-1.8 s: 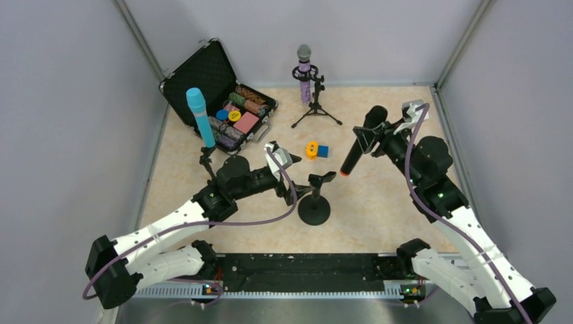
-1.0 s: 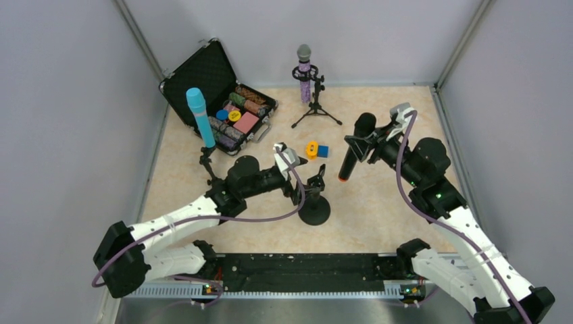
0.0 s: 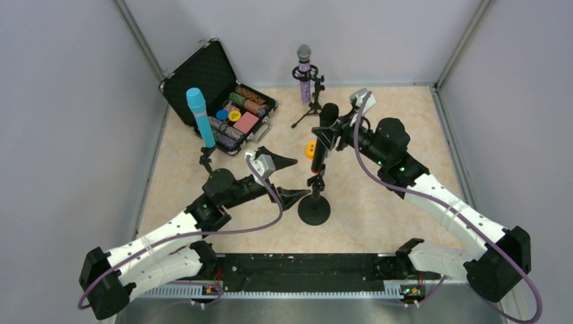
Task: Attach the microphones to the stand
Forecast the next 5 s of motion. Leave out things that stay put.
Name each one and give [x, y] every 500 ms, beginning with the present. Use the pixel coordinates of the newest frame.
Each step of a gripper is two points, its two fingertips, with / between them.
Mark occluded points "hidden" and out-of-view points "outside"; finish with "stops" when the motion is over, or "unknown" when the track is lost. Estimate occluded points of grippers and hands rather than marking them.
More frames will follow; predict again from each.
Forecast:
black microphone with orange end: [324, 137] [330, 139] [336, 143] [347, 145] [356, 148] [354, 151] [347, 156] [340, 153] [328, 145] [337, 137] [360, 138]
robot's left gripper: [298, 162]/[310, 189] [298, 163]/[310, 190] [298, 164]/[310, 190] [302, 165]/[314, 192] [309, 165]/[319, 193] [312, 164]/[321, 192] [316, 177]/[316, 177] [308, 167]/[316, 186] [298, 159]/[310, 184] [300, 160]/[313, 186] [312, 163]/[322, 190]
robot's right gripper: [313, 128]/[321, 122] [319, 129]/[328, 122] [325, 134]/[334, 128] [337, 132]/[347, 126] [347, 138]/[357, 132] [342, 141]/[352, 135] [332, 149]/[341, 143] [334, 144]/[343, 138] [317, 136]/[325, 129] [323, 129]/[333, 122] [353, 125]/[365, 121]

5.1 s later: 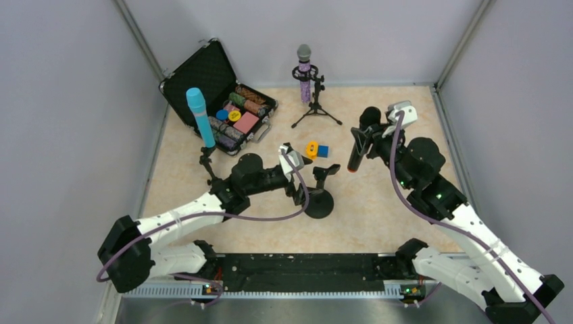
black microphone with orange end: [364, 138] [352, 142] [343, 145] [340, 147] [338, 151] [335, 150] [334, 150] [334, 150] [335, 149] [335, 148] [338, 132]
black round-base microphone stand: [320, 192] [319, 189] [318, 187] [317, 186] [315, 188] [314, 190] [314, 191] [314, 190] [313, 190] [312, 189] [312, 179]
robot's left gripper: [313, 162]/[323, 189] [319, 163]/[328, 184] [322, 168]/[325, 176] [321, 166]/[325, 175] [321, 160]/[329, 177] [306, 156]/[321, 178] [300, 171]/[313, 193] [309, 166]/[321, 186] [317, 171]/[319, 175] [316, 169]/[319, 174] [316, 156]/[319, 161]
robot's right gripper: [354, 127]/[366, 123] [345, 137]/[356, 132] [331, 136]/[340, 130] [331, 140]/[340, 133] [330, 142]/[338, 135] [323, 150]/[342, 133] [325, 151]/[346, 134] [325, 154]/[346, 138] [328, 155]/[349, 139] [334, 170]/[355, 154] [327, 187]/[344, 170]

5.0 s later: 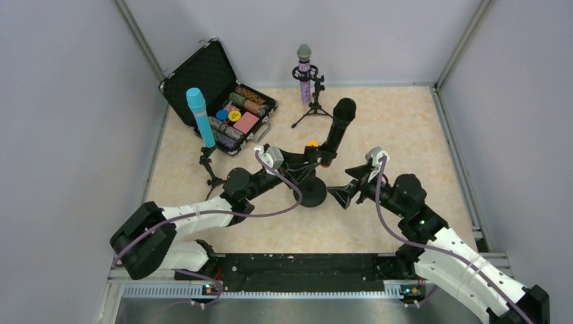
black microphone with orange end: [338, 132] [338, 116] [347, 114] [343, 107] [342, 107] [337, 103] [330, 98] [324, 93] [324, 95] [324, 104] [323, 109]
black round-base microphone stand: [312, 179] [320, 175] [322, 175] [321, 175] [319, 173] [312, 168] [306, 165] [302, 162] [302, 161] [304, 163] [304, 166]
robot's left gripper: [316, 156]/[319, 161] [320, 146]/[323, 151] [325, 145]/[328, 150] [321, 139]/[324, 145] [319, 138]/[323, 144] [315, 135]/[319, 140] [311, 131]/[315, 135] [303, 124]/[307, 128] [304, 124]/[308, 128] [306, 130]/[309, 134] [304, 135]/[308, 140]
robot's right gripper: [327, 187]/[344, 170] [319, 185]/[334, 166] [309, 189]/[322, 173] [312, 190]/[326, 177] [313, 190]/[331, 177] [316, 184]/[335, 167] [320, 181]/[337, 167] [326, 179]/[338, 169] stops

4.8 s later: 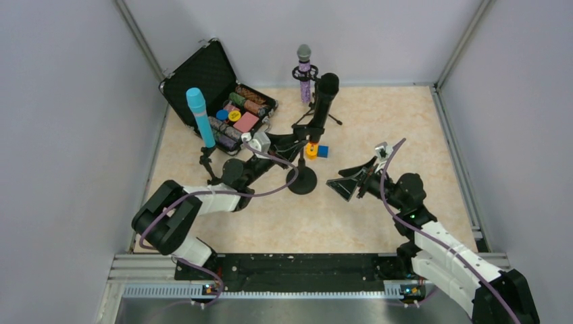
robot's left gripper: [304, 134]/[308, 139] [304, 135]/[309, 143] [300, 130]/[311, 147] [288, 131]/[306, 150] [270, 146]/[291, 160] [235, 178]/[260, 180] [205, 179]/[232, 173] [198, 177]/[224, 171] [196, 170]/[222, 167] [195, 163]/[221, 162] [206, 155]/[231, 158]
robot's right gripper: [328, 180]/[339, 171] [328, 180]/[339, 171] [328, 180]/[339, 171] [328, 180]/[339, 171] [326, 176]/[338, 167] [332, 172]/[348, 167] [359, 166]/[381, 167] [374, 172]/[399, 173] [388, 162]/[415, 165] [386, 159]/[413, 162] [383, 159]/[410, 160]

